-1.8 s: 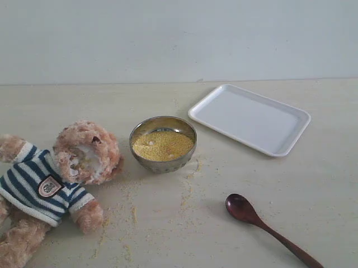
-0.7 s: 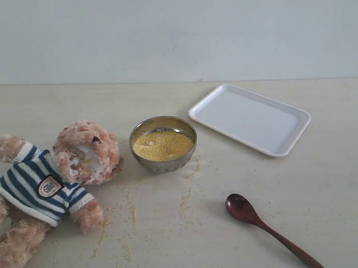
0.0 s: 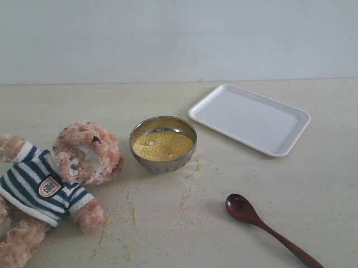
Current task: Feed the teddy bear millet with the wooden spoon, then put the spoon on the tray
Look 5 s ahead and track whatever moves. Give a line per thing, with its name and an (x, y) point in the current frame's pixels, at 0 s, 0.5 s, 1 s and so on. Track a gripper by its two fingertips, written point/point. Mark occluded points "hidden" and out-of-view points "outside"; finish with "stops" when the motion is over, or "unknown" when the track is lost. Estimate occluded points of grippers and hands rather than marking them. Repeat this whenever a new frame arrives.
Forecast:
teddy bear in striped sweater: (48, 188) (48, 188) (48, 188) (49, 187) (53, 188) (50, 183) (24, 155) (28, 127) (36, 137) (40, 134) (41, 134)
robot's left gripper: outside outside outside (8, 161)/(46, 184) (34, 175)/(64, 199) (54, 180)/(68, 190) outside/(12, 140) (14, 126)/(26, 119) (24, 139)/(34, 131) (33, 133)/(42, 126) (33, 132)/(42, 126)

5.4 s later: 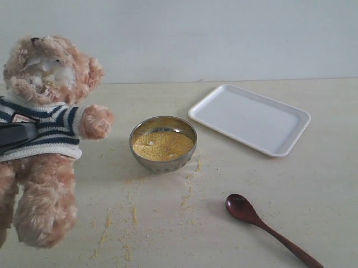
teddy bear in striped sweater: (40, 136) (40, 141) (40, 141) (41, 143) (41, 145) (41, 145) (41, 145) (41, 145) (41, 145) (41, 146) (42, 149)
robot's left gripper: (31, 133)/(41, 128) (31, 137)/(41, 132) (31, 137)/(41, 132) (31, 138)/(42, 134) (32, 139)/(42, 135) (33, 139)/(43, 135) (33, 139)/(43, 135) (33, 139)/(43, 135) (33, 139)/(43, 135) (33, 139)/(43, 135) (34, 145)/(45, 142)
robot's right gripper: outside outside (323, 178)/(324, 177) (292, 182)/(293, 182) (348, 133)/(349, 133) outside outside outside (335, 104)/(336, 103) (309, 167)/(310, 167) outside

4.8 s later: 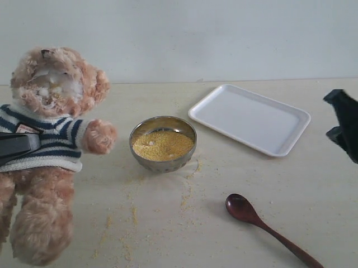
dark wooden spoon: (267, 228) (267, 228) (267, 228) (267, 228) (267, 228) (267, 228) (267, 228) (267, 228) (269, 227) (272, 224) (270, 221)
robot's left gripper: (33, 142)/(44, 138) (34, 145)/(45, 141) (34, 144)/(45, 141) (34, 144)/(45, 141) (37, 143)/(47, 139) (41, 140)/(50, 137) stops
robot's right gripper: (328, 135)/(328, 136) (347, 141)/(348, 141) (283, 258)/(292, 226) (281, 264)/(312, 250) (281, 245)/(311, 232) (275, 255)/(305, 241) (281, 252)/(305, 242) (273, 261)/(300, 247) (281, 259)/(295, 251) (284, 259)/(293, 254) (284, 255)/(293, 249)

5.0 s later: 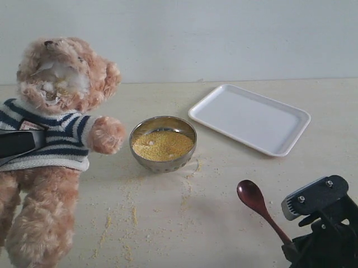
teddy bear in striped sweater: (46, 148) (31, 149) (35, 156) (37, 167) (39, 169) (38, 171) (36, 172) stops
dark wooden spoon: (270, 221) (238, 172) (211, 103) (223, 94) (217, 102) (191, 113) (183, 120) (187, 125) (188, 132) (186, 138) (183, 142)
robot's left gripper: (41, 139)/(50, 136) (15, 149)/(28, 142) (21, 159)/(33, 151) (25, 170)/(36, 161) (30, 171)/(41, 162) (28, 175)/(40, 166) (26, 174)/(38, 165) (22, 175)/(34, 166) (19, 176)/(32, 167) (23, 175)/(35, 166) (23, 176)/(35, 167)
robot's right gripper: (284, 255)/(293, 249) (254, 205)/(262, 198) (232, 119)/(237, 111) (250, 103)/(252, 93) (250, 102)/(250, 92) (209, 118)/(207, 109) (202, 119)/(199, 110) (207, 133)/(204, 124) (213, 124)/(210, 115) (204, 136)/(202, 127) (202, 144)/(201, 135)

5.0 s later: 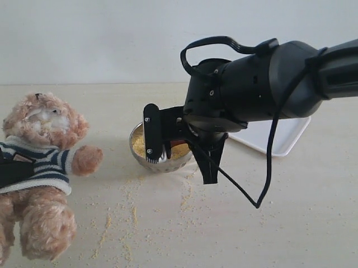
teddy bear in striped sweater: (35, 173) (35, 173) (35, 174) (51, 200) (54, 201) (56, 201) (58, 201) (57, 202) (57, 201) (58, 200) (59, 196)
dark wooden spoon: (183, 142) (183, 144) (188, 134) (182, 147) (159, 110) (134, 114) (109, 118) (106, 140) (106, 134) (109, 126) (132, 102)
robot's left gripper: (23, 176)/(35, 167) (23, 176)/(35, 167) (23, 176)/(36, 168) (42, 207)/(53, 197) (46, 210)/(56, 199) (64, 212)/(70, 197) (66, 207)/(71, 193) (66, 206)/(71, 191) (67, 205)/(72, 190) (67, 204)/(72, 189) (67, 200)/(72, 187)
robot's right gripper: (202, 144)/(201, 135) (201, 148)/(201, 139) (207, 142)/(209, 134) (200, 157)/(203, 148) (178, 122)/(182, 114) (136, 131)/(140, 123) (136, 125)/(138, 114) (141, 137)/(140, 125) (139, 120)/(138, 109) (144, 112)/(143, 100) (150, 107)/(153, 94)

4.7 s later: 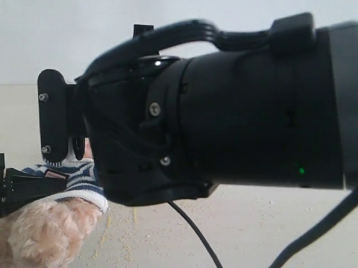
teddy bear in striped sweater: (58, 198) (59, 195) (57, 187) (53, 175) (50, 167) (50, 167) (50, 167) (50, 167) (50, 167) (53, 170) (55, 172)
dark wooden spoon: (115, 114) (140, 96) (162, 93) (182, 103) (192, 116) (185, 133) (183, 140) (183, 142) (185, 140) (186, 140) (188, 140)
robot's left gripper: (67, 201)/(71, 187) (67, 200)/(72, 187) (65, 191)/(70, 178) (51, 176)/(58, 163) (51, 176)/(58, 163) (52, 176)/(58, 162) (52, 176)/(58, 162) (52, 176)/(58, 162) (52, 175)/(59, 162) (53, 174)/(59, 161) (59, 177)/(65, 165)
robot's right gripper: (144, 111)/(145, 99) (140, 105)/(145, 92) (214, 129)/(220, 120) (233, 114)/(237, 105) (211, 120)/(211, 111) (203, 132)/(202, 123) (200, 144)/(199, 135) (200, 145)/(200, 136) (199, 151)/(201, 142) (205, 145)/(207, 136) (210, 152)/(216, 146)

